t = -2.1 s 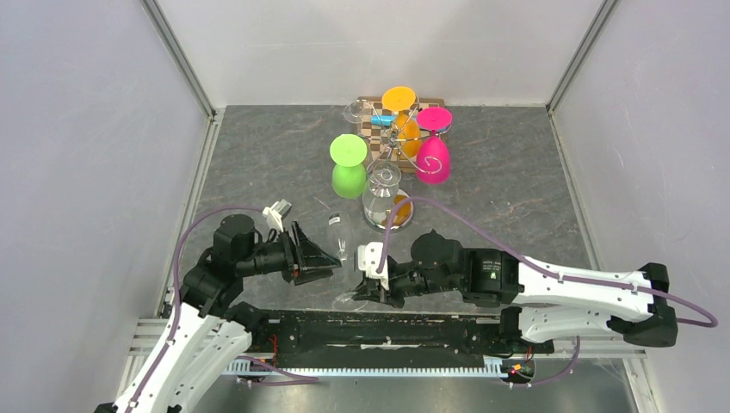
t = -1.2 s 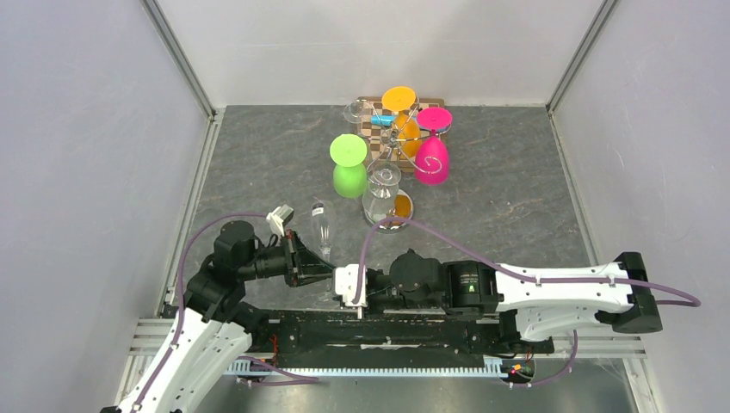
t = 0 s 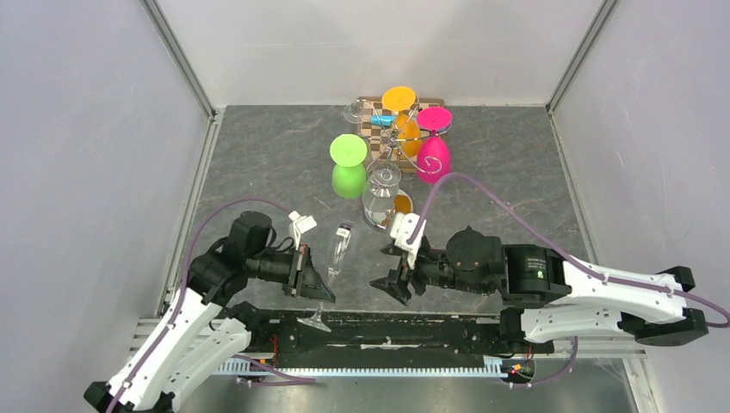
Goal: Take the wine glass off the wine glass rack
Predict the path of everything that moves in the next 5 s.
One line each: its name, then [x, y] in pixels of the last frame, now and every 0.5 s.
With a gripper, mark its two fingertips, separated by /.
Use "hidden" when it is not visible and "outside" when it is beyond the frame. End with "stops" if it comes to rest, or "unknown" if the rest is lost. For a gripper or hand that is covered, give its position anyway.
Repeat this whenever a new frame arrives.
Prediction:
clear champagne flute: [328, 274] [342, 307] [351, 309] [353, 306] [355, 305] [354, 306] [358, 303] [365, 299] [387, 279] [425, 242] [472, 201]
robot's left gripper: [335, 298]/[335, 298] [339, 329]/[339, 329] [344, 330]/[344, 330] [347, 325]/[347, 325] [349, 321]/[349, 321] [347, 320]/[347, 320] [349, 320]/[349, 320] [354, 303]/[353, 317] [349, 280]/[352, 296] [330, 261]/[336, 275] [320, 257]/[327, 270]
robot's right gripper: [370, 280]/[380, 250] [388, 276]/[399, 250] [392, 283]/[399, 261] [394, 289]/[398, 269] [395, 286]/[397, 273] [394, 293]/[394, 282] [394, 292]/[394, 291] [397, 294]/[397, 293] [407, 280]/[407, 279] [436, 241]/[436, 240] [477, 196]/[478, 195]

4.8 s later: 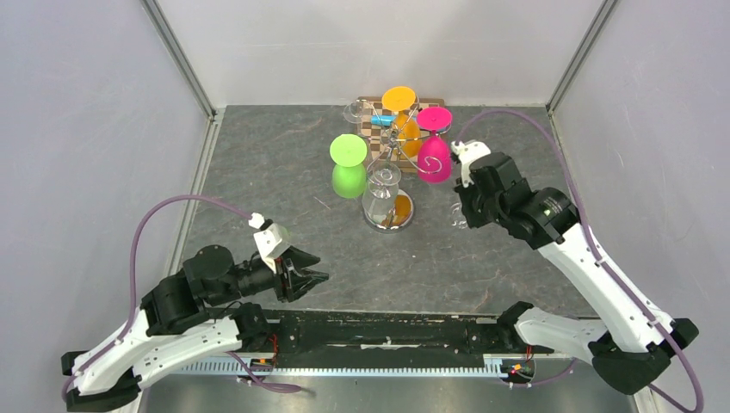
clear champagne flute: [465, 210] [486, 184] [496, 154] stops
robot's left gripper: [322, 260]/[329, 273] [315, 249]/[325, 257] [305, 244]/[315, 251] [300, 244]/[310, 250] [299, 244]/[309, 250] [298, 244]/[308, 250] [294, 241]/[308, 248] [291, 238]/[311, 248] [309, 225]/[329, 234] [333, 192]/[355, 197] [333, 171]/[349, 167]
robot's right gripper: [466, 209]/[467, 209] [490, 173]/[491, 173] [499, 140]/[500, 140] [497, 141]/[498, 141] [496, 136]/[499, 137] [494, 127]/[508, 129] [499, 110]/[522, 114] [491, 131]/[517, 133] [464, 177]/[484, 170] [455, 200]/[471, 181] [453, 207]/[468, 184]

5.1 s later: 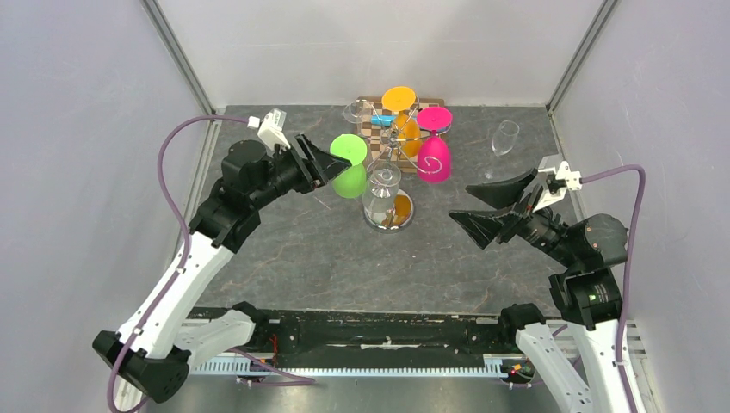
green plastic wine glass: [348, 165] [347, 160] [346, 156] [343, 152] [339, 145] [344, 145] [352, 150] [357, 159] [350, 182] [348, 212] [358, 256]
robot's left gripper: [335, 167]/[349, 162] [339, 158]/[342, 155] [342, 153]/[342, 153] [340, 146]/[340, 146] [333, 138]/[333, 138] [337, 134]/[337, 134] [351, 140]/[351, 140] [349, 152]/[349, 152] [339, 168]/[339, 168] [331, 218]/[331, 218] [347, 265]/[347, 265]
robot's right gripper: [452, 208]/[467, 186] [451, 211]/[466, 187] [451, 210]/[467, 187] [451, 209]/[468, 187] [450, 209]/[466, 187] [449, 209]/[466, 187] [449, 209]/[466, 188] [449, 210]/[466, 188] [446, 209]/[462, 187] [433, 214]/[443, 199] [431, 225]/[443, 214]

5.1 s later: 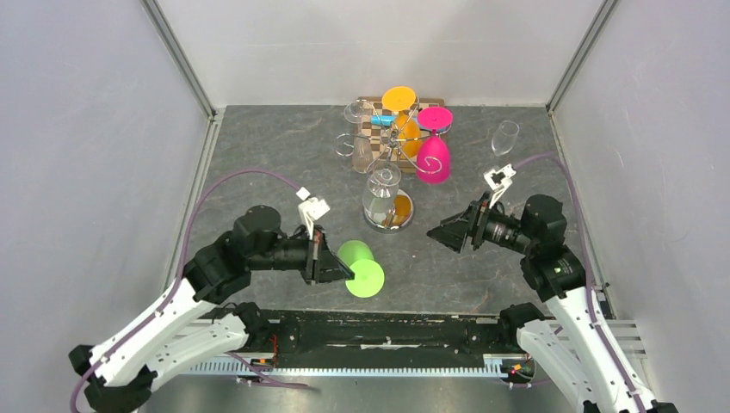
green plastic wine glass: [360, 268] [394, 286] [413, 274] [428, 264] [432, 254] [430, 247] [435, 246] [434, 243] [419, 253] [396, 265] [386, 264]
robot's left gripper: [354, 273]/[354, 273] [391, 299]/[391, 299] [419, 299]/[419, 299] [428, 293]/[428, 293] [438, 290]/[438, 290] [437, 291]/[437, 291] [429, 287]/[438, 311] [403, 255]/[415, 269] [377, 235]/[389, 240] [352, 233]/[363, 233] [344, 247]/[355, 246]
robot's right gripper: [428, 232]/[440, 223] [428, 248]/[439, 245] [427, 259]/[438, 258] [425, 268]/[434, 268] [425, 270]/[428, 270] [426, 272]/[426, 272] [435, 268]/[436, 268] [442, 262]/[443, 261] [428, 271]/[429, 269] [409, 283]/[410, 281] [406, 272]/[406, 270]

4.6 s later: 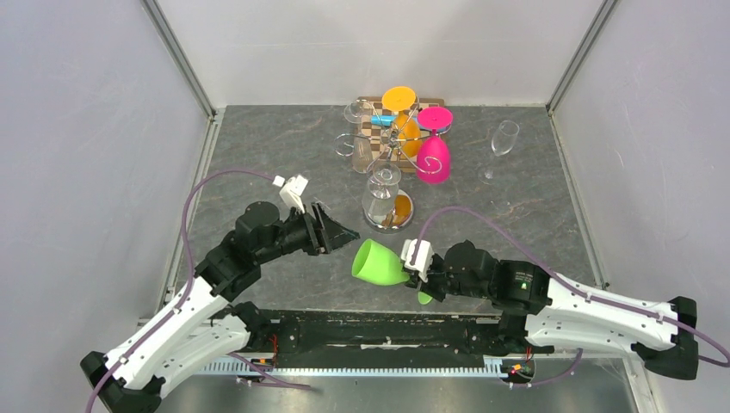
green plastic wine glass: [390, 268] [384, 262] [381, 260] [380, 261] [374, 259] [356, 247] [332, 222] [307, 193] [296, 180] [290, 173] [286, 171]
robot's left gripper: [346, 234]/[358, 234] [348, 251]/[357, 250] [352, 256]/[357, 256] [355, 257]/[355, 257] [348, 256]/[348, 256] [330, 247]/[330, 247] [310, 220]/[310, 220] [283, 188]/[283, 188] [274, 179]/[274, 179] [270, 168]/[270, 168] [265, 168]/[272, 166]
robot's right gripper: [406, 281]/[407, 279] [403, 268]/[403, 266] [398, 265]/[398, 263] [399, 265]/[399, 263] [403, 265]/[409, 246] [414, 251]/[439, 217] [409, 234]/[442, 205] [423, 211]/[456, 193] [423, 223]/[455, 206] [425, 231]/[458, 216] [429, 237]/[461, 222]

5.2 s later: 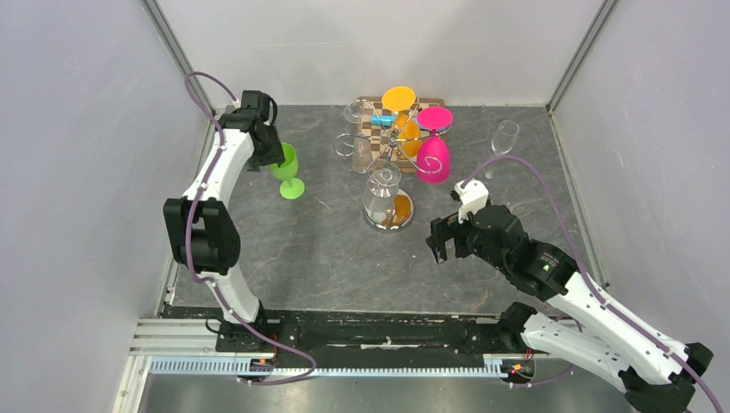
robot's left gripper: [260, 169]/[277, 164] [252, 163]/[277, 155] [266, 180]/[287, 173] [286, 206]/[304, 202] [290, 208]/[306, 205] stops
robot's right gripper: [428, 239]/[460, 223] [434, 225]/[468, 209] [432, 198]/[467, 183] [404, 195]/[426, 188] [397, 195]/[408, 197] [399, 183]/[406, 188] [395, 179]/[401, 185] [393, 177]/[399, 183] [394, 173]/[399, 179] stops

